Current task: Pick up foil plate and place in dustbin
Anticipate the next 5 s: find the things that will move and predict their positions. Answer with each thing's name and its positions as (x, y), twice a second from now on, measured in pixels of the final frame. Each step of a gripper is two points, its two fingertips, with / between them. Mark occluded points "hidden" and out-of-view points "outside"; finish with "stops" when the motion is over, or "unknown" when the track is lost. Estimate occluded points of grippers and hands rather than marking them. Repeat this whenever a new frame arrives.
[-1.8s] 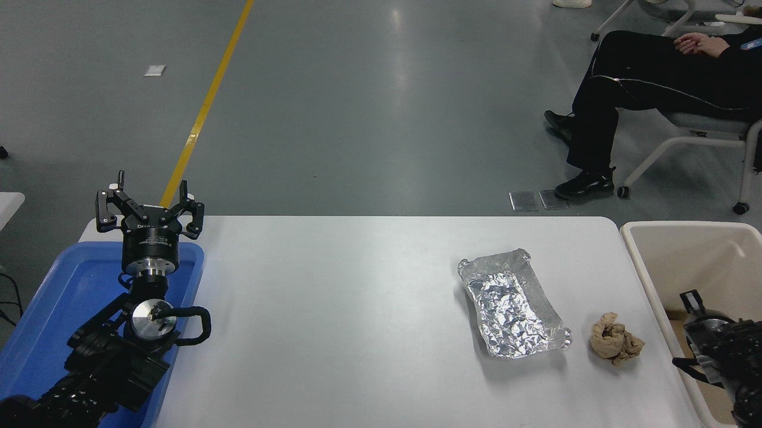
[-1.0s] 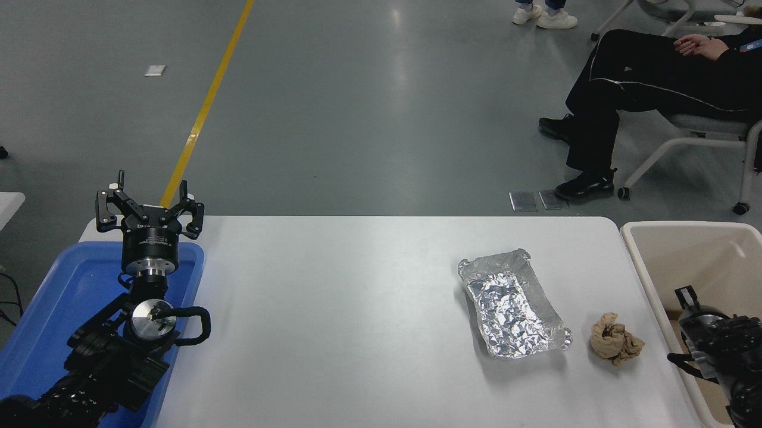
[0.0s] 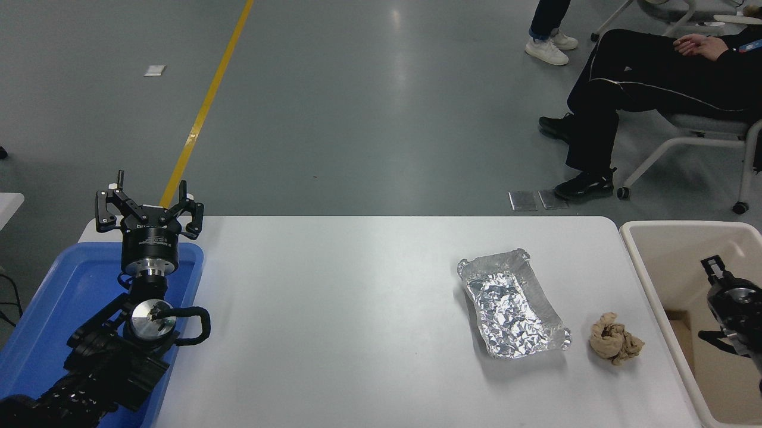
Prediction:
robot's right gripper: (716, 270)/(740, 314) (678, 223)/(711, 261) (581, 212)/(625, 238) (512, 246)/(565, 262) (502, 267)/(563, 280) (509, 259)/(565, 276) (521, 271)/(568, 286) (504, 276)/(544, 281) (516, 293)/(555, 293) (532, 309)/(557, 308) (542, 309)/(542, 309)

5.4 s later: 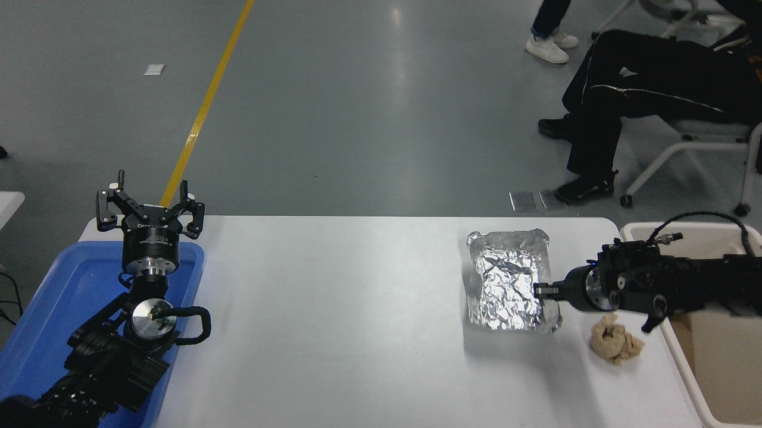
crinkled foil tray: (511, 281) (544, 244) (557, 210) (559, 216) (583, 220) (620, 218) (674, 232) (706, 264) (716, 303) (681, 344) hidden
robot's right gripper: (544, 292)/(544, 292) (581, 257)/(581, 257) (592, 221)/(592, 221) (596, 235)/(596, 235) (620, 238)/(620, 238) (650, 241)/(650, 241) (701, 259)/(701, 259) (752, 303)/(752, 303) (745, 311)/outside (727, 285)/outside (643, 217)/(674, 251)

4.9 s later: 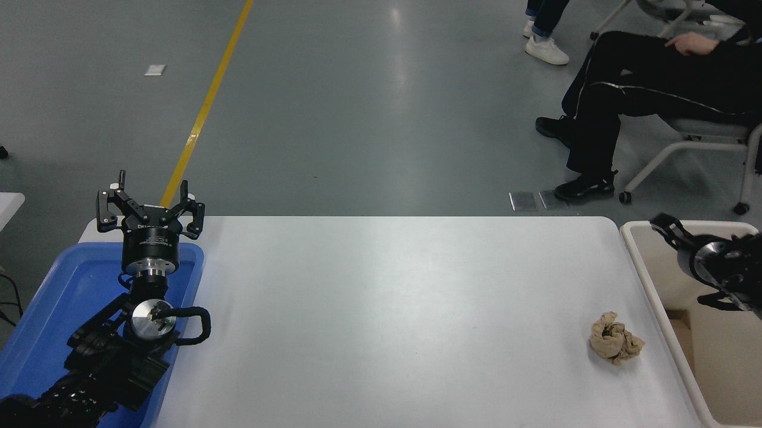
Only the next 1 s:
robot's right gripper: (664, 229)/(697, 265) (559, 201)/(596, 225) (511, 229)/(557, 248)

